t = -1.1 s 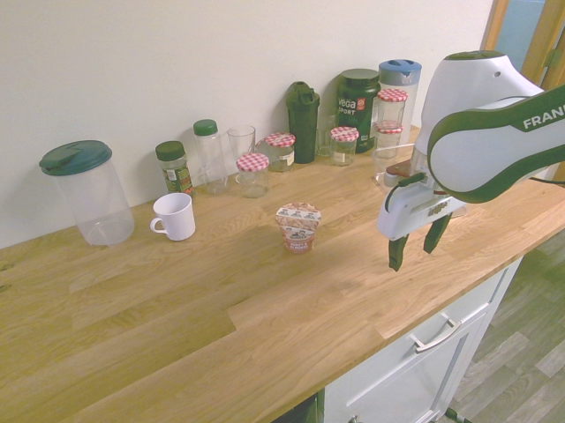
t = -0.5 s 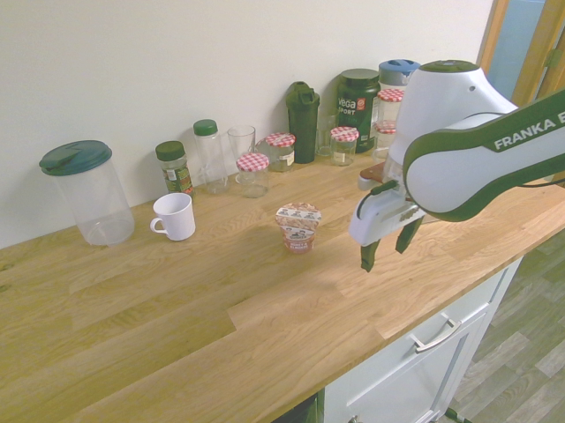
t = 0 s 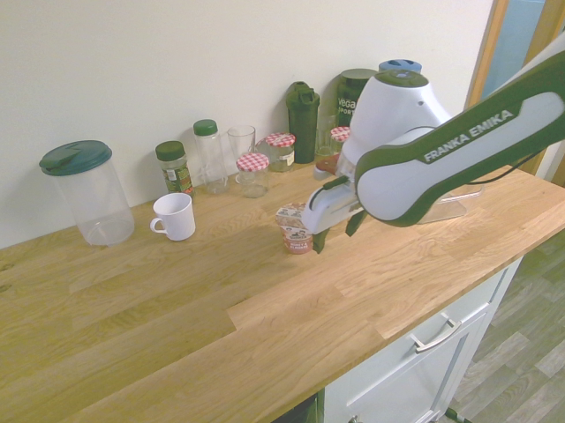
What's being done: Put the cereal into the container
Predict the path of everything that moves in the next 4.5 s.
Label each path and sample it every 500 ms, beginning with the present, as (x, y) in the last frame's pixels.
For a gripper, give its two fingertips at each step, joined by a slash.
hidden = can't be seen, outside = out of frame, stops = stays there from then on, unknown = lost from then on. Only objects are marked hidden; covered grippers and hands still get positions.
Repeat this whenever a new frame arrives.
cereal cup: (298, 228) (298, 228) (298, 227) (310, 216) (348, 185) (386, 154) (408, 147) (417, 162) (426, 176) (427, 179)
robot gripper: (318, 253)/(349, 235) (304, 249)/(335, 232) (291, 246)/(321, 229) (294, 232)/(324, 216) (331, 199)/(362, 186) (368, 165)/(399, 155) (391, 157)/(421, 149) (400, 172)/(430, 165) (409, 186)/(439, 180) (410, 189)/(440, 184)

